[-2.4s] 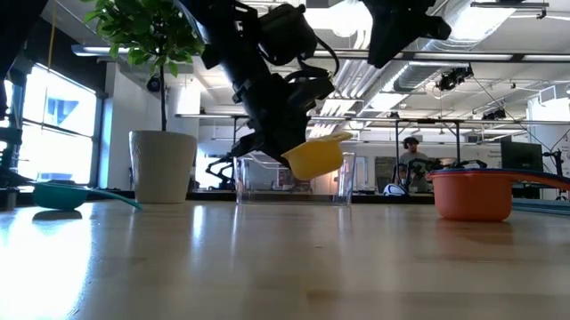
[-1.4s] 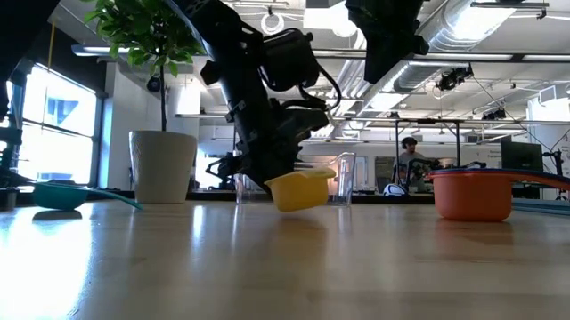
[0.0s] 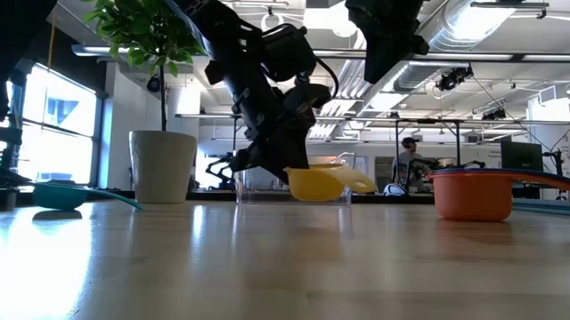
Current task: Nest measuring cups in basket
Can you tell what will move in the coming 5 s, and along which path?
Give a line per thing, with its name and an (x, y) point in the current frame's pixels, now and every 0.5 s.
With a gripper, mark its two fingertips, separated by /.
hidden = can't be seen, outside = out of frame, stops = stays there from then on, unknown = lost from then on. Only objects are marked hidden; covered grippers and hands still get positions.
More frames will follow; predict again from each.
yellow measuring cup: (322, 181) (313, 185) (312, 190) (313, 194) stops
robot's left gripper: (299, 187)/(306, 183) (294, 191)/(299, 188) (291, 197)/(296, 193) (290, 196)/(300, 189) (288, 192)/(298, 183) (283, 179)/(293, 170) (267, 115)/(275, 104) (202, 71)/(209, 62) (160, 61)/(166, 54) stops
robot's right gripper: (368, 82)/(371, 84) (366, 81)/(370, 83) (366, 81)/(370, 83) (366, 81)/(370, 83) (366, 81)/(370, 83) (366, 81)/(370, 83) (367, 78)/(371, 81) (348, 60)/(356, 69) (329, 93)/(337, 101) (319, 148)/(328, 153) (319, 181)/(328, 182)

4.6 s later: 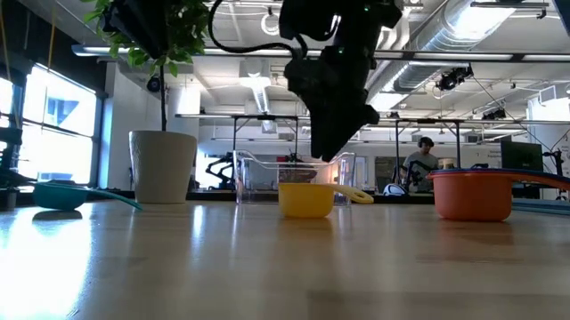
yellow measuring cup: (314, 198) (314, 198) (323, 199) (347, 162) (377, 107) (417, 94) (458, 119) (476, 135) (481, 153) (481, 172) (481, 182)
robot's right gripper: (317, 158)/(326, 162) (320, 188)/(329, 189) (327, 197)/(328, 197) (338, 161)/(338, 161) (363, 96)/(363, 96) (415, 94)/(415, 94) (450, 128)/(450, 128) (467, 143)/(467, 143) (467, 159)/(467, 159) (466, 162)/(466, 163) (461, 153)/(463, 156)

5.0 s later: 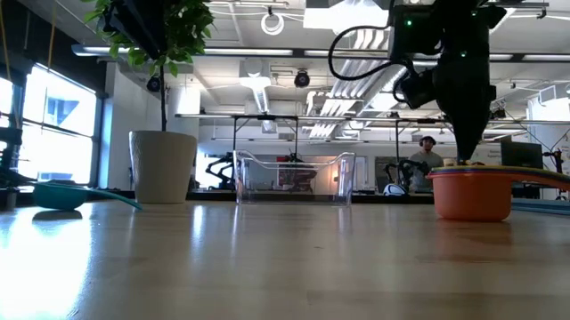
robot's right gripper: (464, 156)/(465, 158) (439, 108)/(443, 113) (507, 78)/(521, 84) outside outside outside outside outside outside outside outside

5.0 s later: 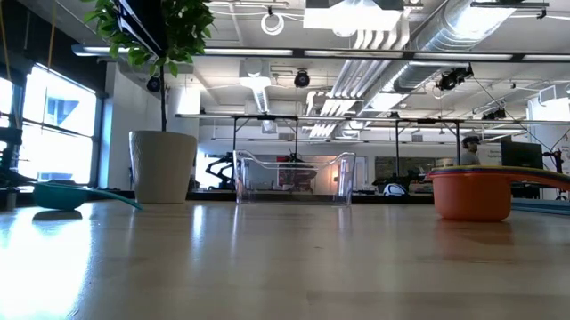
green measuring cup: hidden hidden (553, 119) (493, 103) (473, 114) (481, 144) (483, 157) (479, 163) (480, 167) (482, 174) (482, 176)
robot's left gripper: (166, 57)/(167, 51) (167, 57)/(166, 51) (167, 57)/(165, 51) (176, 53)/(176, 47) (177, 58)/(181, 52) stops
robot's right gripper: outside outside outside (467, 97)/(467, 97) (445, 111)/(445, 111) (445, 140)/(445, 140) (448, 151)/(448, 151) (445, 151)/(441, 152) (444, 151)/(439, 152) (472, 151)/(468, 152) (527, 178)/(523, 179)

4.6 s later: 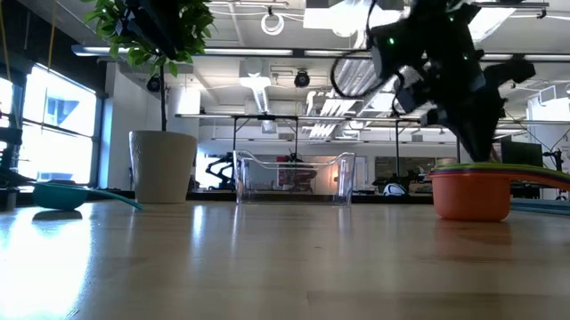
teal measuring cup: (69, 196) (69, 196) (69, 196) (69, 196) (69, 196) (69, 196) (69, 196) (92, 188) (150, 171) (229, 154) (264, 167)
robot's left gripper: (176, 59)/(182, 52) (176, 59)/(182, 52) (165, 64)/(171, 58) (122, 115)/(127, 114) (85, 151)/(88, 153) (92, 161)/(94, 163) (80, 178)/(81, 181) (75, 189)/(74, 193) (107, 182)/(108, 182) (227, 148)/(227, 147) (256, 176)/(257, 176)
robot's right gripper: (487, 160)/(483, 161) (522, 176)/(517, 178) (519, 167)/(515, 168) (441, 124)/(439, 125) (394, 82)/(394, 83) (391, 79)/(391, 81) (390, 79)/(390, 81) (390, 79)/(390, 81) (389, 79)/(389, 80) (382, 78)/(382, 79) (381, 78)/(381, 79)

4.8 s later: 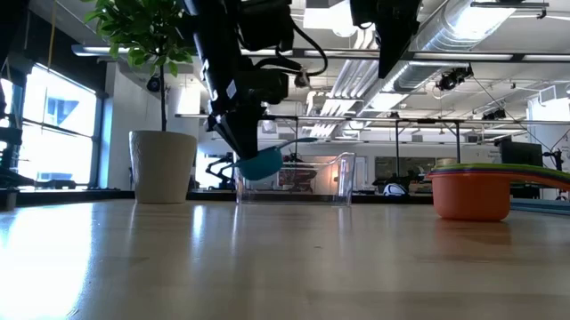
teal measuring cup: (265, 161) (263, 176) (260, 191) (258, 203) (258, 203) (258, 203) (258, 203) (258, 203) (258, 203) (263, 197) (274, 165)
robot's left gripper: (252, 164)/(252, 164) (249, 188)/(249, 188) (246, 189)/(247, 188) (247, 176)/(250, 174) (232, 109)/(236, 104) (206, 39)/(210, 32) (192, 14)/(195, 7) (182, 15)/(185, 8) stops
robot's right gripper: (381, 78)/(381, 79) (381, 78)/(381, 79) (381, 78)/(381, 79) (379, 76)/(379, 78) (360, 66)/(361, 72) (307, 40)/(307, 49) (259, 57)/(259, 64) (248, 138)/(248, 142) (248, 179)/(247, 181) (257, 205)/(256, 206) (274, 202)/(274, 202)

